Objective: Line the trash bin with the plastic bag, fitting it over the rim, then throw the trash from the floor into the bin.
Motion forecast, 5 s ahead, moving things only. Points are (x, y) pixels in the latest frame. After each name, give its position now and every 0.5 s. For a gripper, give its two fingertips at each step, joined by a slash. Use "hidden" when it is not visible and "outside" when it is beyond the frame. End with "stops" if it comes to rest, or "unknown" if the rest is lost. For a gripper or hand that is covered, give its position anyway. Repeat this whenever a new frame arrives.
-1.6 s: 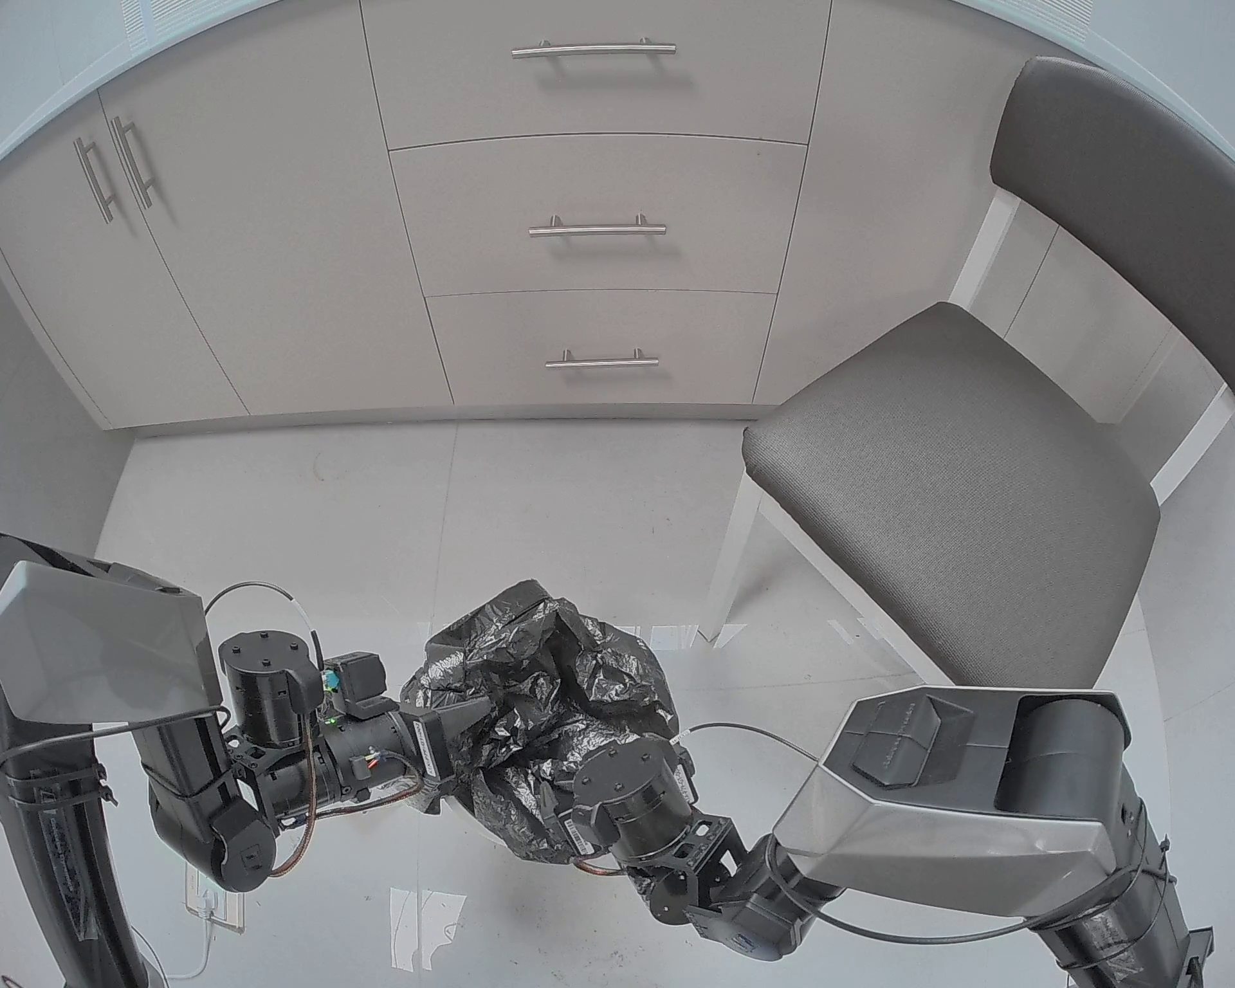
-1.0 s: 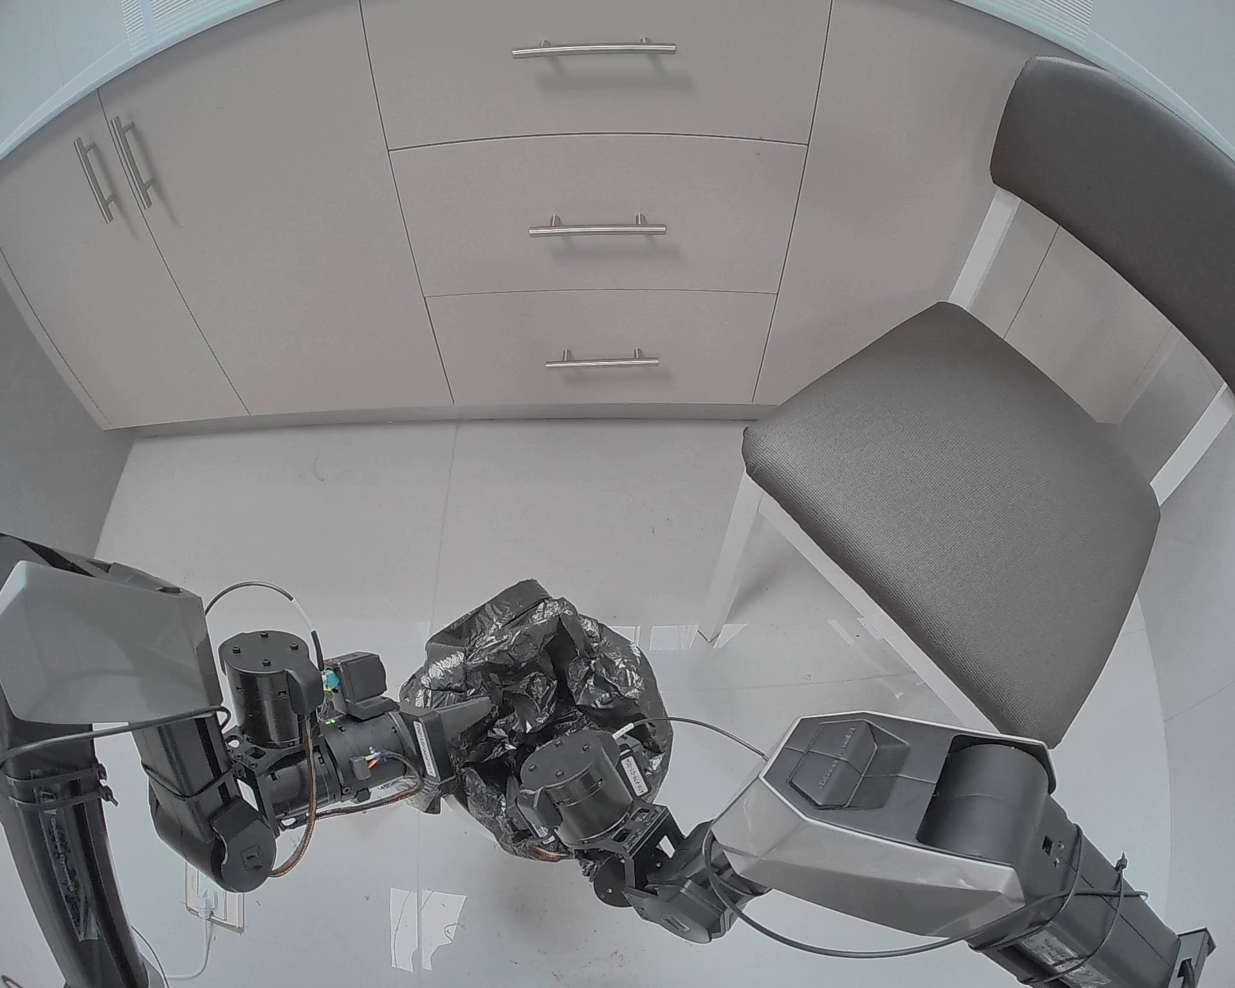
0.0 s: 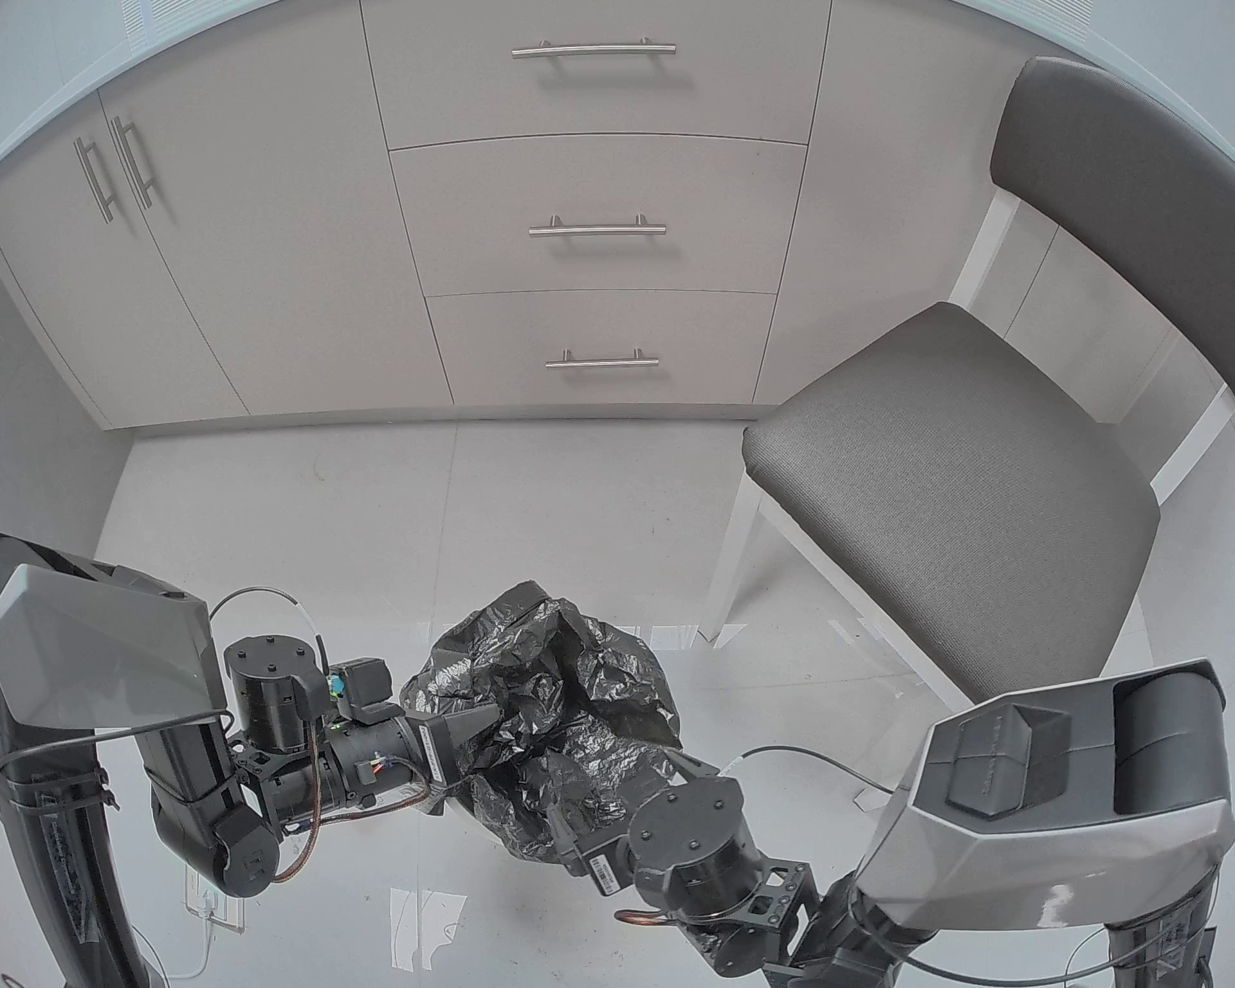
robot's left gripper: (492, 709)/(495, 709) (493, 709)/(496, 710) (493, 709)/(496, 710) (493, 710)/(496, 711) (493, 712)/(496, 712) (493, 713)/(497, 714) (497, 723)/(500, 724) (499, 729)/(501, 729) (501, 730)/(504, 730) (520, 743)/(523, 744) (586, 793)/(589, 795)
robot's right gripper: (554, 797)/(661, 745) (626, 792)/(729, 747) (670, 801)/(769, 758) (661, 804)/(758, 761) (615, 765)/(710, 721) (588, 738)/(681, 694) (603, 746)/(691, 703) (620, 764)/(712, 720) (596, 767)/(697, 715) (582, 763)/(685, 711) (635, 704)/(745, 661)

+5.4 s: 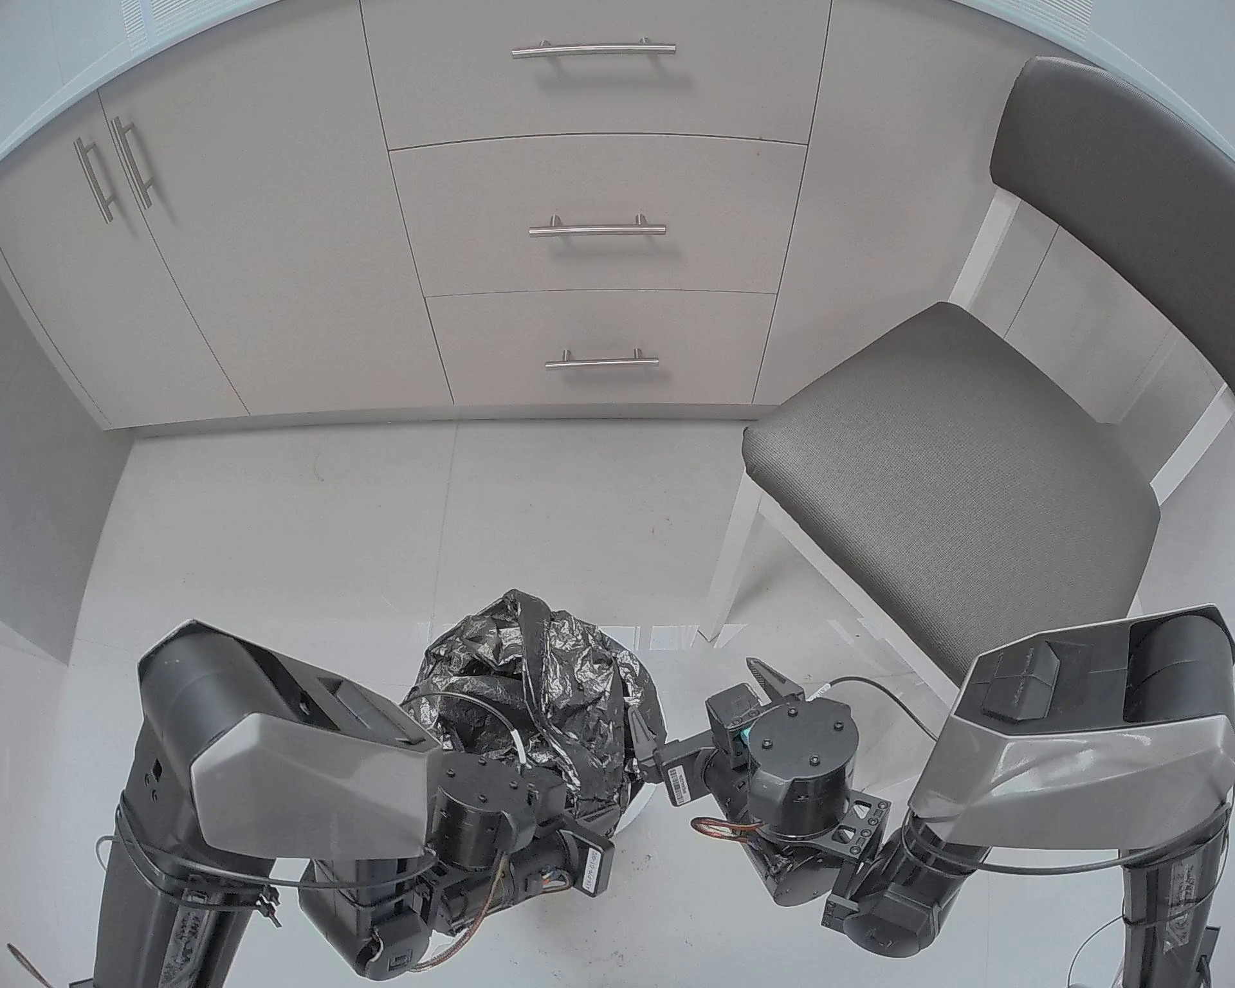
robot's left gripper: (612, 809)/(616, 810) (625, 837)/(628, 839) (626, 842)/(629, 844) (624, 838)/(627, 840) (627, 839)/(631, 841) (587, 813)/(676, 864) (570, 768)/(670, 812) (549, 743)/(649, 786) (536, 736)/(636, 775) (514, 714)/(615, 750) (419, 592)/(518, 609)
robot's right gripper: (638, 699)/(747, 656) (599, 722)/(705, 672) (582, 729)/(681, 682) (605, 719)/(680, 685) (643, 705)/(647, 703) (645, 705)/(650, 703) (655, 706)/(659, 704) (676, 691)/(680, 689) (705, 676)/(709, 674) (704, 661)/(709, 659) (697, 653)/(701, 651)

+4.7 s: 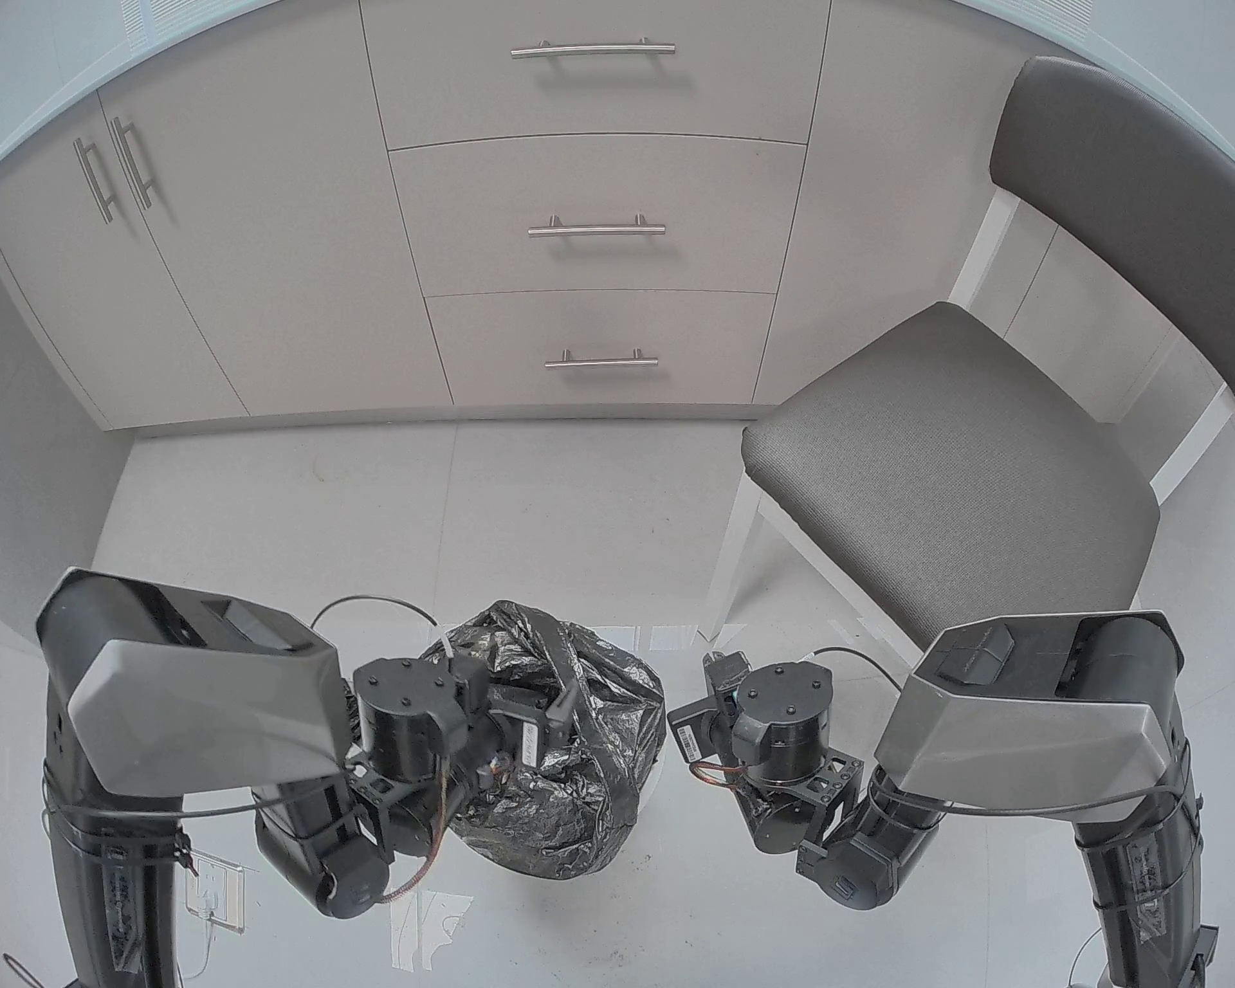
robot's left gripper: (469, 656)/(570, 683) (406, 573)/(504, 588) (403, 570)/(502, 584) (408, 589)/(503, 604) (406, 602)/(498, 616) stops
robot's right gripper: (710, 650)/(714, 648) (648, 673)/(701, 646) (569, 751)/(665, 691) (553, 784)/(644, 722) (552, 776)/(640, 718) (582, 752)/(626, 725) (625, 712)/(629, 710) (655, 662)/(659, 660) (673, 652)/(677, 651) (683, 660)/(687, 658) (689, 665)/(693, 664)

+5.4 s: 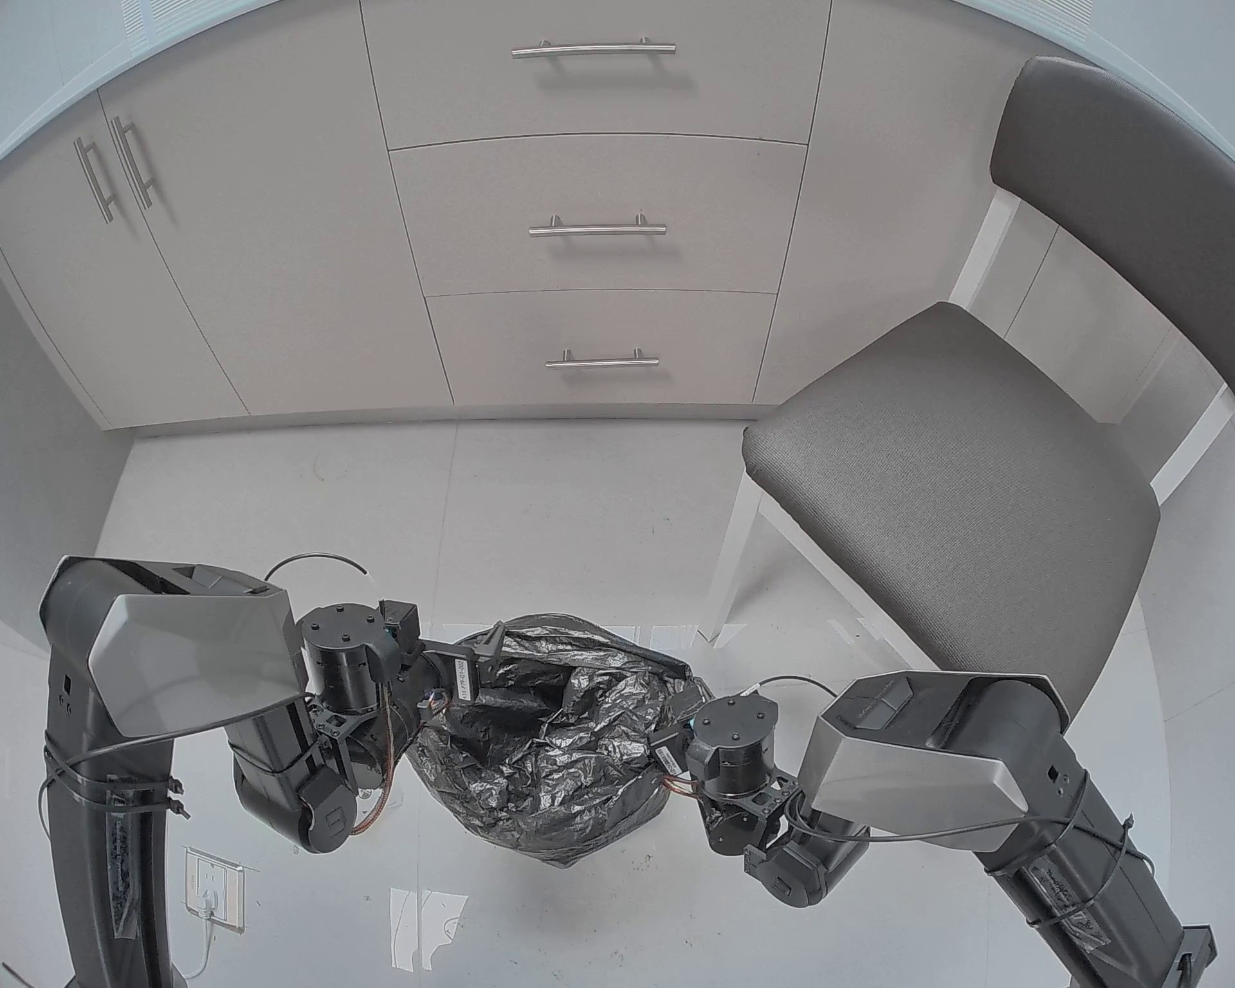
robot's left gripper: (407, 610)/(498, 624) (407, 611)/(498, 626) (408, 614)/(499, 629) (416, 617)/(504, 635) (438, 594)/(514, 626) (448, 545)/(523, 582) (467, 578)/(541, 618) (485, 607)/(559, 650) (489, 598)/(562, 639) (471, 568)/(544, 602) (464, 565)/(537, 593)
robot's right gripper: (692, 675)/(696, 674) (688, 679)/(716, 666) (650, 692)/(739, 651) (654, 698)/(748, 653) (647, 687)/(744, 641) (649, 683)/(747, 637) (653, 682)/(751, 637) (654, 685)/(751, 640) (656, 689)/(753, 643) stops

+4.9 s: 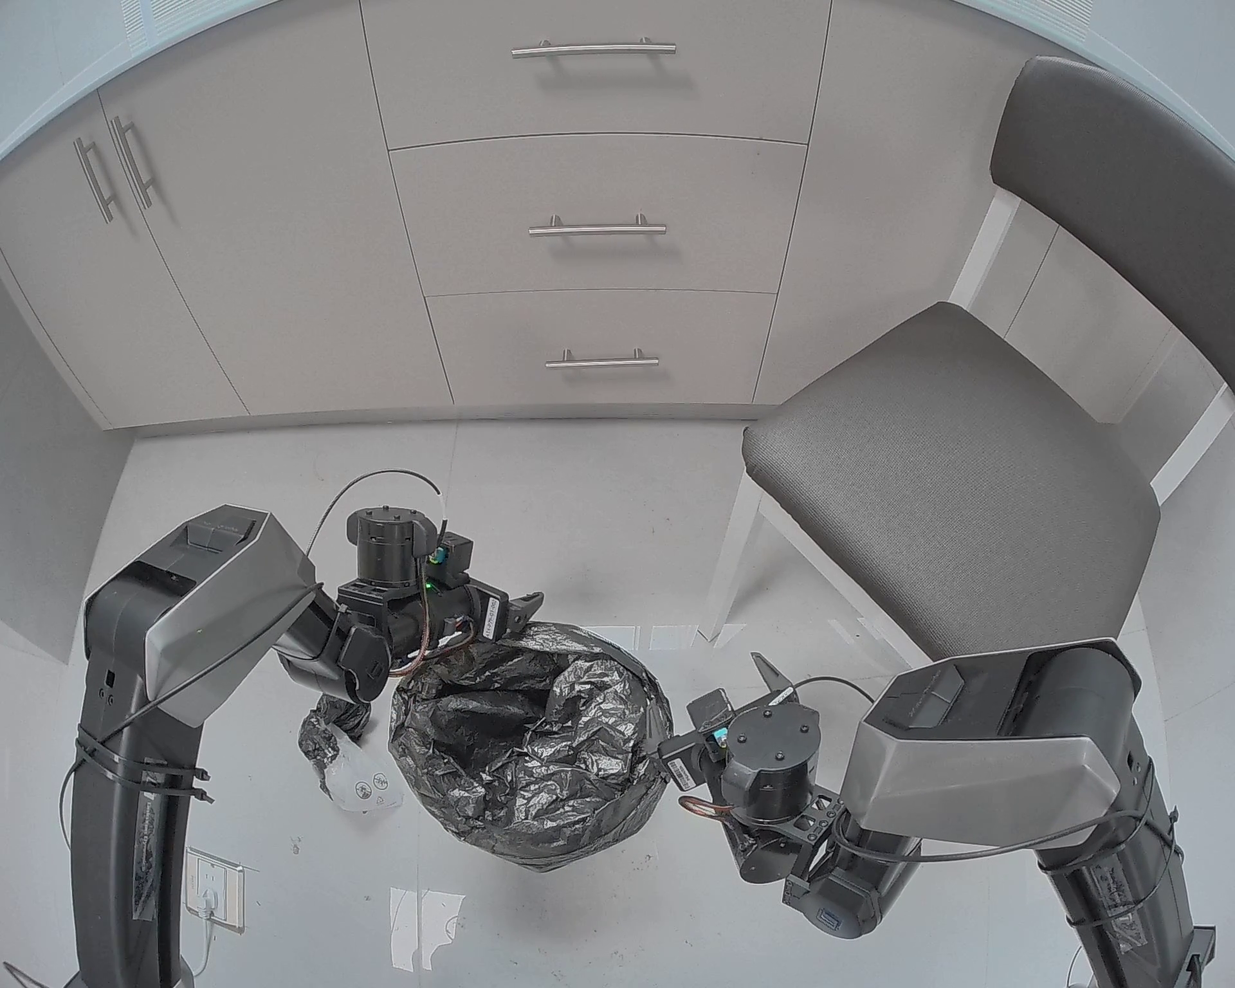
black plastic bag: (531, 745) (531, 745) (531, 745) (534, 735) (536, 724) (538, 718) (535, 710) (539, 709) (542, 707) (541, 712) (542, 722)
white round trash bin: (536, 749) (536, 749) (536, 749) (538, 741) (540, 733) (541, 730) (539, 723) (543, 722) (546, 724) (545, 727) (544, 734)
robot's left gripper: (467, 563)/(539, 593) (473, 585)/(550, 618) (473, 609)/(544, 657) (469, 587)/(540, 628) (473, 559)/(547, 595) (470, 541)/(545, 572) (467, 559)/(541, 583) (459, 559)/(534, 573) (469, 546)/(547, 555) (469, 558)/(546, 568) (472, 587)/(547, 598)
robot's right gripper: (656, 696)/(751, 651) (651, 694)/(748, 648) (651, 694)/(748, 648) (651, 697)/(747, 651) (651, 699)/(747, 653) (651, 705)/(746, 659) (650, 709)/(745, 663) (648, 710)/(743, 663) (638, 697)/(734, 651) (600, 670)/(697, 629) (617, 697)/(708, 656)

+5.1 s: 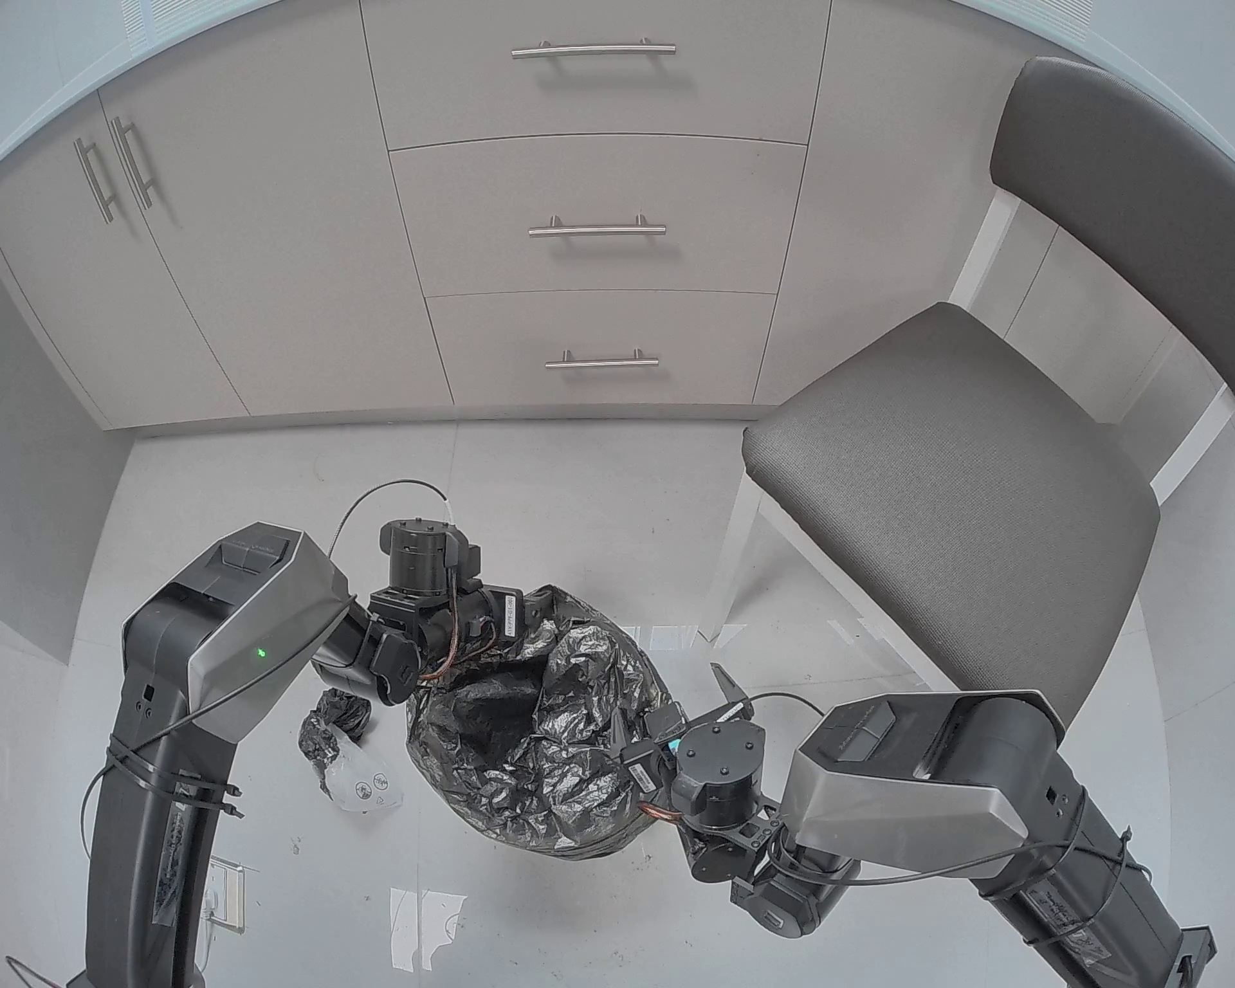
black plastic bag: (542, 724) (538, 753) stops
white round trash bin: (544, 735) (540, 760) stops
crumpled black and white trash: (347, 747) (347, 747) (347, 747) (347, 747) (347, 747) (347, 747) (338, 785) (320, 784) (316, 782) (305, 782) (303, 783)
robot's left gripper: (473, 590)/(547, 601) (467, 611)/(542, 623) (456, 589)/(536, 596) (393, 616)/(475, 618) (322, 539)/(394, 525) (309, 679)/(374, 665) (308, 816)/(371, 807) (276, 786)/(338, 786) (277, 782)/(339, 786) (296, 786)/(319, 787) (304, 792)/(310, 791)
robot's right gripper: (620, 702)/(711, 662) (629, 739)/(716, 694) (619, 748)/(707, 700) (622, 755)/(712, 704) (627, 748)/(718, 698) (634, 739)/(725, 691) stops

